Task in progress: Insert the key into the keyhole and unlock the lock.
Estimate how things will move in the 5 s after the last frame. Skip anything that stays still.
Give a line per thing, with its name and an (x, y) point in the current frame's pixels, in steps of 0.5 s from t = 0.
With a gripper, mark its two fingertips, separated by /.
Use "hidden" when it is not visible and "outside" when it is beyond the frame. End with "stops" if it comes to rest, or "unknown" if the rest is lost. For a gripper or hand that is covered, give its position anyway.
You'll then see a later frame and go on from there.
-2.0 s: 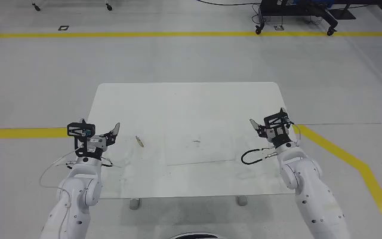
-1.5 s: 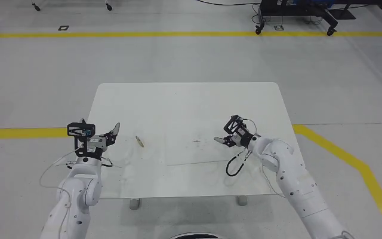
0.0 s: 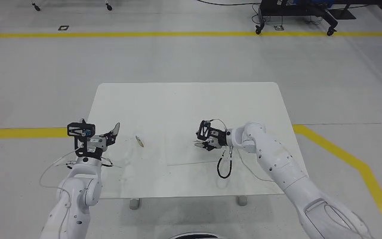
small silver key: (197, 142) (197, 142) (197, 142) (194, 140) (206, 123) (208, 116) (197, 115) (185, 111) (183, 110) (181, 112) (180, 114)
robot's left gripper: (83, 121)/(123, 125) (83, 121)/(123, 125) (83, 121)/(123, 125) (83, 121)/(123, 125) (83, 121)/(123, 125) (83, 121)/(123, 125) (114, 114)/(136, 124) (152, 117)/(145, 121) (175, 119)/(177, 122) (178, 118)/(180, 120) (179, 117)/(179, 118)
robot's right gripper: (195, 147)/(197, 135) (194, 143)/(194, 142) (194, 149)/(195, 135) (193, 139)/(193, 139) (203, 118)/(203, 118) (211, 113)/(212, 113) (195, 111)/(196, 111) (188, 105)/(188, 105) (184, 106)/(184, 106) (181, 110)/(181, 110) (179, 112)/(179, 112)

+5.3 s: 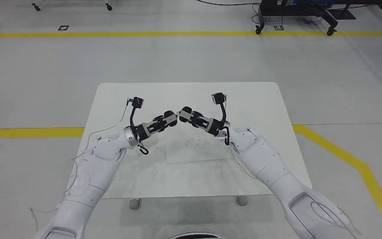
small silver key: (179, 115) (178, 118) (178, 121) (180, 119) (181, 118) (184, 116) (188, 114) (190, 112) stops
robot's left gripper: (177, 116)/(177, 116) (175, 115)/(175, 115) (176, 116)/(176, 116) (178, 117)/(178, 117) (169, 114)/(174, 117) (134, 113)/(152, 128) (124, 141)/(152, 156) (130, 140)/(153, 149) (135, 137)/(152, 144) (138, 137)/(149, 141) (135, 138)/(147, 142)
robot's right gripper: (179, 112)/(179, 112) (176, 123)/(176, 123) (178, 121)/(178, 121) (176, 122)/(176, 122) (180, 121)/(180, 121) (192, 113)/(192, 113) stops

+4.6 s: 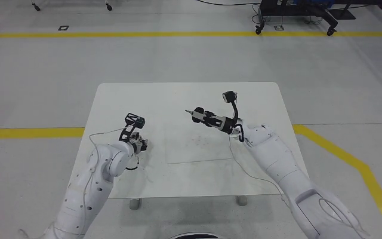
small silver key: (190, 112) (190, 112) (190, 112) (190, 112) (190, 112) (190, 112) (190, 112) (190, 112) (192, 102) (193, 94) (184, 91)
brass padlock: (140, 142) (140, 140) (142, 139) (141, 138) (141, 139) (146, 133) (150, 128) (153, 124) (161, 118) (163, 111) (168, 110)
robot's left gripper: (138, 138)/(149, 142) (136, 138)/(146, 142) (141, 140)/(142, 140) (140, 139)/(141, 140) (135, 137)/(147, 141) (142, 138)/(142, 138) (145, 128)/(146, 128) (150, 122)/(150, 122) (157, 116)/(157, 116) (158, 108)/(158, 108) (164, 107)/(164, 107)
robot's right gripper: (191, 113)/(191, 113) (191, 113)/(191, 113) (191, 113)/(191, 113) (191, 113)/(191, 113) (191, 113)/(191, 113) (191, 113)/(191, 113) (191, 113)/(191, 113) (191, 113)/(191, 113) (193, 103)/(193, 103) (197, 97)/(197, 97) (186, 91)/(186, 91)

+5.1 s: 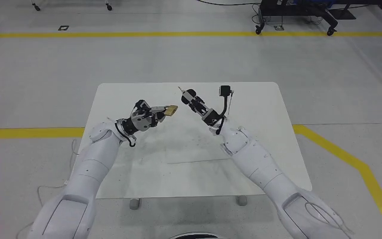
small silver key: (182, 91) (175, 94) (174, 97) (180, 97) (173, 106) (165, 109) (164, 108) (164, 108) (164, 107) (161, 108) (160, 108)
brass padlock: (169, 111) (171, 111) (167, 112) (158, 104) (150, 99) (153, 99) (155, 100) (153, 99) stops
robot's left gripper: (166, 109)/(166, 108) (169, 109)/(168, 109) (169, 108)/(168, 107) (160, 99)/(159, 98) (147, 93)/(147, 93) (149, 93)/(149, 92) (151, 93)/(151, 93) (151, 93)/(151, 93) (150, 92)/(150, 92) (147, 91)/(147, 91) (147, 91)/(147, 90)
robot's right gripper: (183, 92)/(183, 92) (177, 96)/(177, 96) (174, 101)/(174, 101) (181, 99)/(181, 99) (173, 108)/(173, 108) (165, 111)/(165, 111) (166, 109)/(166, 109) (165, 110)/(165, 110) (165, 109)/(165, 109) (162, 110)/(162, 110) (161, 110)/(161, 110)

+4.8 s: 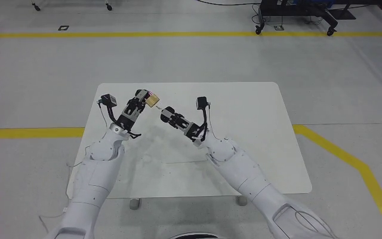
small silver key: (160, 109) (160, 108) (160, 106) (157, 108) (162, 104) (168, 98) (168, 100) (164, 110) stops
robot's left gripper: (146, 90)/(146, 90) (148, 90)/(147, 90) (148, 90)/(148, 90) (149, 91)/(149, 91) (149, 91)/(149, 91) (152, 97)/(152, 96) stops
robot's right gripper: (161, 110)/(162, 110) (162, 109)/(162, 109) (162, 108)/(162, 108) (158, 110)/(158, 110) (161, 106)/(161, 106) (170, 99)/(170, 99) (168, 103)/(168, 103) (164, 111)/(164, 111) stops

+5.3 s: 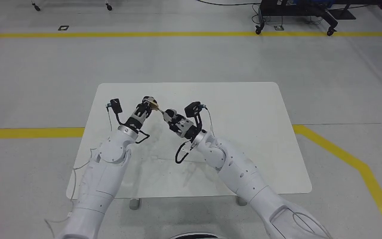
small silver key: (162, 112) (162, 112) (163, 112) (164, 111) (168, 105) (171, 102) stops
brass padlock: (153, 104) (154, 105) (156, 106) (160, 106) (156, 104) (155, 92) (157, 93) (158, 93) (159, 94) stops
robot's left gripper: (153, 97)/(153, 97) (155, 98)/(155, 98) (158, 100)/(158, 100) (160, 102)/(160, 102) (158, 99)/(158, 99) (155, 86)/(155, 86) (158, 87)/(158, 86) (154, 85)/(154, 85) (158, 86)/(157, 86) (158, 87)/(158, 87) (160, 88)/(160, 88)
robot's right gripper: (163, 113)/(163, 113) (162, 112)/(163, 112) (163, 111)/(163, 111) (163, 111)/(163, 110) (169, 104)/(169, 104) (172, 101)/(172, 101) stops

